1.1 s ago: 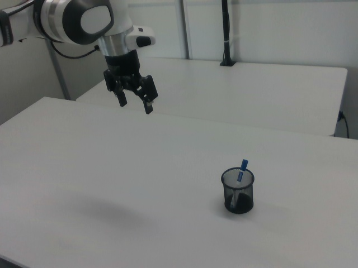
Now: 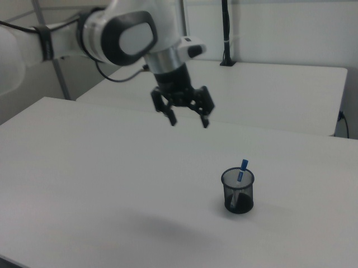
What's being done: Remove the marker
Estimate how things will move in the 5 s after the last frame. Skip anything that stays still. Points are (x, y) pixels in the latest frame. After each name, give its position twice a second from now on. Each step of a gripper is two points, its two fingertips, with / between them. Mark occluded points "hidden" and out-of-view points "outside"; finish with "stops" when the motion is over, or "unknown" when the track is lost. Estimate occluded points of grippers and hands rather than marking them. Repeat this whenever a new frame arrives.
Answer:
blue and white marker: (239, 184) (239, 184) (239, 184) (239, 184) (238, 184) (237, 182) (235, 179) (234, 176) (213, 179) (190, 183) (167, 187)
black mesh pen holder: (238, 190) (238, 190) (238, 190) (238, 190) (238, 190) (236, 190) (233, 190) (230, 190) stops
gripper: (207, 125)/(177, 124) (247, 152)/(222, 147) (253, 164)/(233, 158) (244, 157)/(244, 157) (246, 147)/(244, 146) (252, 161)/(231, 154) (245, 170)/(234, 167) (243, 162)/(238, 161) (238, 144)/(233, 143) (197, 157)/(192, 156) (179, 173)/(174, 171)

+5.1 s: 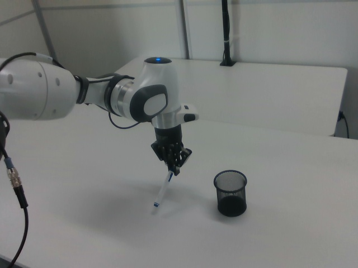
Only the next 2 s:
gripper: (178, 174)/(173, 172) (179, 180)/(170, 177) (186, 174)/(165, 166) (171, 130)/(151, 122) (146, 113)/(125, 105)

